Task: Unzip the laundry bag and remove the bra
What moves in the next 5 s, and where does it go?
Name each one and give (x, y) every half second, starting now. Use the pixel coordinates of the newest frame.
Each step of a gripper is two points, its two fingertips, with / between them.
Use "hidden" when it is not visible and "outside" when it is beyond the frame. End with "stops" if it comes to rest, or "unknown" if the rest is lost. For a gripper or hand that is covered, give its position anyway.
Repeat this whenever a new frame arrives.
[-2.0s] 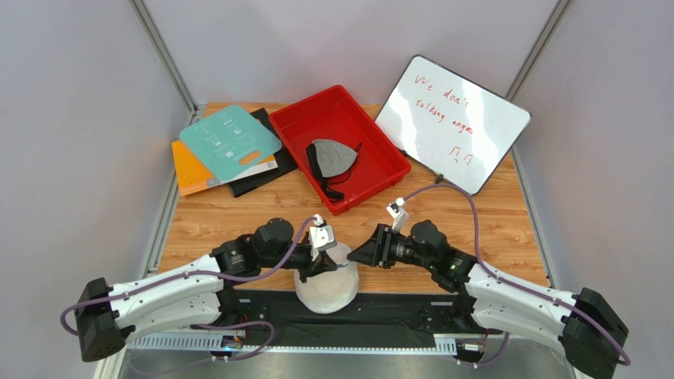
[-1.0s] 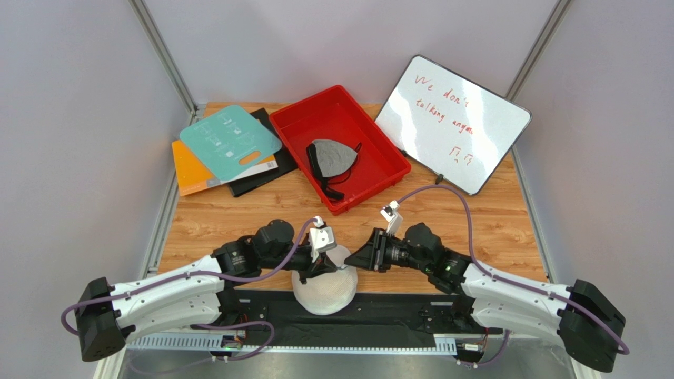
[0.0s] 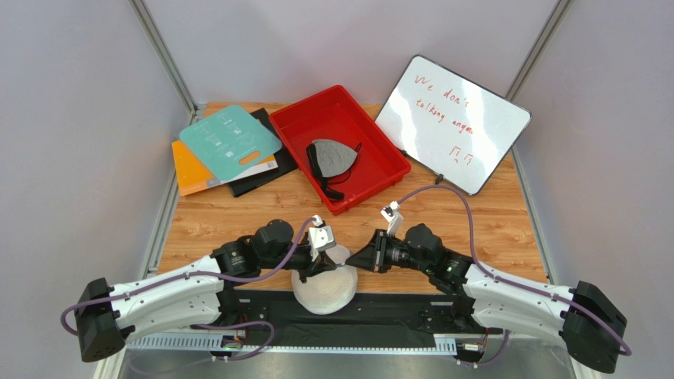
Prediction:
robot's left gripper: (336, 267)/(336, 267) (334, 264)/(334, 264) (342, 248)/(349, 272) (345, 256)/(349, 270) (343, 263)/(343, 263) (339, 260)/(339, 260) (333, 251)/(341, 270) (340, 249)/(348, 270) (342, 249)/(350, 270) (343, 252)/(351, 272) (343, 260)/(347, 269)
robot's right gripper: (347, 261)/(347, 261) (354, 259)/(354, 259) (349, 262)/(349, 262) (351, 265)/(351, 265) (358, 259)/(358, 259) (365, 252)/(365, 252) (358, 260)/(358, 260) (350, 267)/(350, 267) (351, 265)/(351, 265) (351, 264)/(351, 264) (358, 260)/(358, 260)

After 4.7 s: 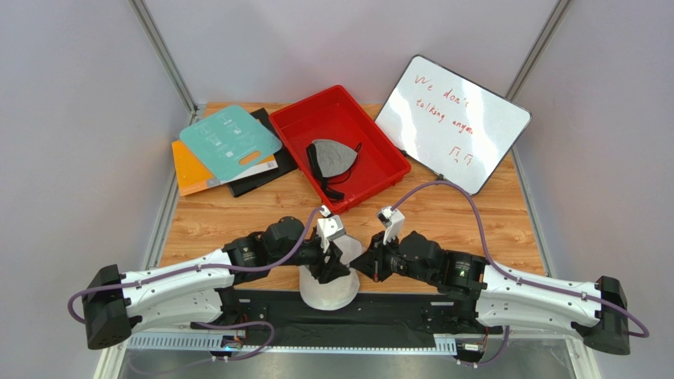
white mesh laundry bag: (331, 274) (333, 273) (338, 266) (337, 265) (335, 266) (338, 265) stops
robot's left gripper: (343, 254)/(350, 272) (345, 264)/(345, 264) (341, 259)/(341, 259) (332, 245)/(344, 269) (346, 253)/(350, 262) (348, 257)/(348, 257) (338, 245)/(350, 266) (298, 231)/(317, 234) (298, 257)/(313, 254) (304, 249)/(316, 245) (313, 246)/(313, 246)
robot's right gripper: (352, 263)/(352, 263) (360, 258)/(360, 258) (368, 251)/(368, 251) (362, 255)/(362, 255) (358, 256)/(358, 256) (365, 253)/(365, 253) (371, 251)/(371, 251) (374, 257)/(374, 257) (375, 260)/(375, 260) stops

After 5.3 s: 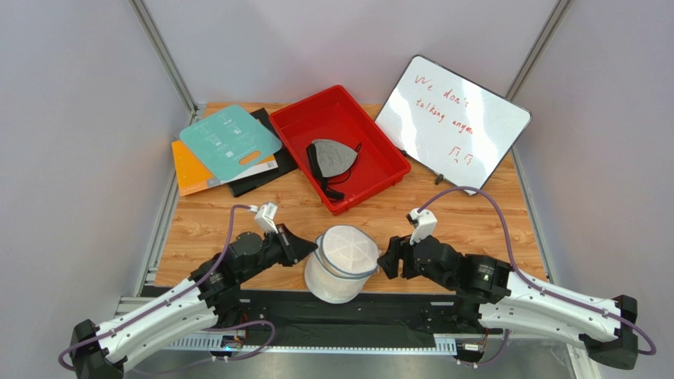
white mesh laundry bag: (341, 263) (338, 264) (337, 264) (337, 264) (337, 264) (337, 264) (336, 264) (337, 262) (344, 255) (355, 254) (355, 255)
robot's right gripper: (379, 260)/(398, 255) (343, 253)/(357, 243) (320, 262)/(331, 253) (324, 258)/(333, 252) (324, 261)/(331, 256) (322, 268)/(327, 264) (332, 260)/(332, 260) (364, 224)/(364, 224) (400, 227)/(403, 227) (376, 232)/(400, 227) (333, 243)/(349, 237)

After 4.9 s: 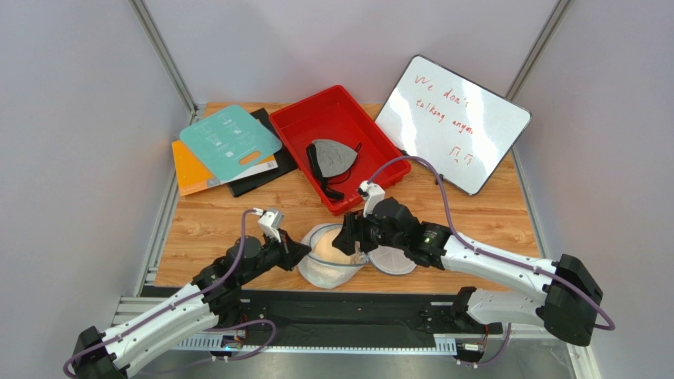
beige bra: (335, 249) (335, 249) (335, 250) (334, 253) (334, 256) (340, 251) (359, 236) (380, 210) (390, 169) (368, 146) (359, 149)
robot's right gripper: (333, 243)/(350, 237) (331, 249)/(346, 244) (333, 249)/(345, 246) (331, 254)/(332, 254) (335, 244)/(335, 244) (352, 237)/(352, 237) (367, 226)/(367, 226) (391, 204)/(391, 204) (398, 148)/(398, 148) (375, 113)/(375, 113) (356, 116)/(361, 115)

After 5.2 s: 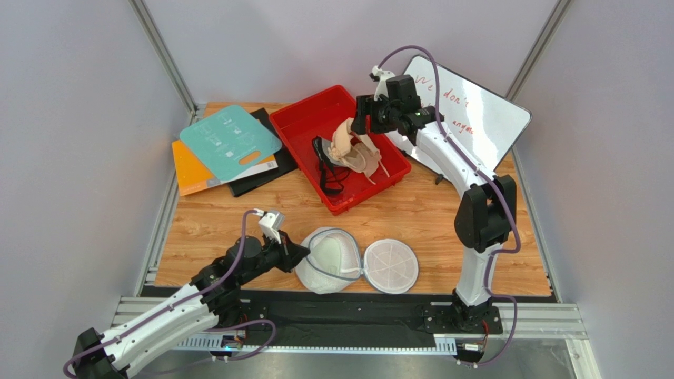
beige bra: (356, 151) (342, 146) stops
robot's left gripper: (309, 249)/(309, 249) (309, 249)/(309, 249) (305, 250)/(305, 250) (304, 251)/(304, 251) (305, 251)/(305, 251) (305, 250)/(305, 250) (306, 250)/(306, 250) (304, 253)/(304, 253) (298, 262)/(298, 262) (297, 264)/(297, 264) (299, 257)/(299, 257)
robot's right gripper: (353, 127)/(373, 124) (363, 136)/(388, 131) (326, 233)/(342, 224) (317, 251)/(331, 243) (320, 255)/(337, 247) (316, 256)/(335, 246) (329, 250)/(329, 250) (324, 230)/(324, 230) (322, 256)/(332, 250) (316, 261)/(330, 252) (316, 263)/(328, 252)

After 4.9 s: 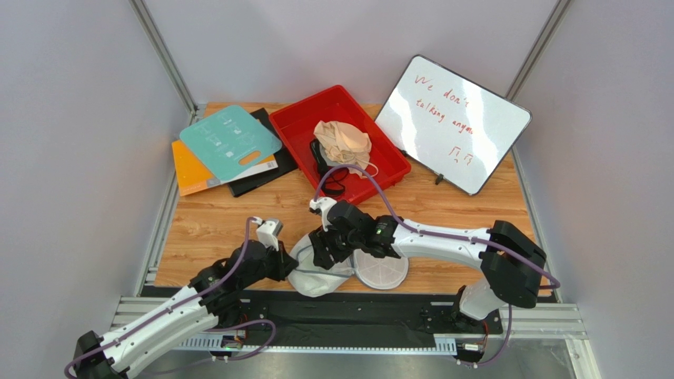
white mesh laundry bag: (347, 263) (347, 265) (346, 275) (343, 282) (345, 278) (352, 274) (356, 268) (353, 252) (344, 236) (345, 232) (345, 230)
robot's left gripper: (297, 262)/(297, 262) (303, 239)/(303, 239) (305, 234)/(305, 234) (307, 233)/(307, 233) (305, 237)/(305, 237) (302, 246)/(302, 246) (305, 248)/(305, 248) (313, 254)/(313, 254) (322, 261)/(322, 261) (321, 256)/(321, 256) (323, 254)/(323, 254)
robot's right gripper: (315, 262)/(328, 251) (314, 264)/(325, 254) (313, 279)/(323, 264) (311, 273)/(319, 263) (324, 259)/(324, 259) (331, 254)/(331, 254) (341, 243)/(341, 243) (334, 236)/(334, 236) (332, 206)/(332, 206) (341, 195)/(341, 195) (343, 177)/(343, 177)

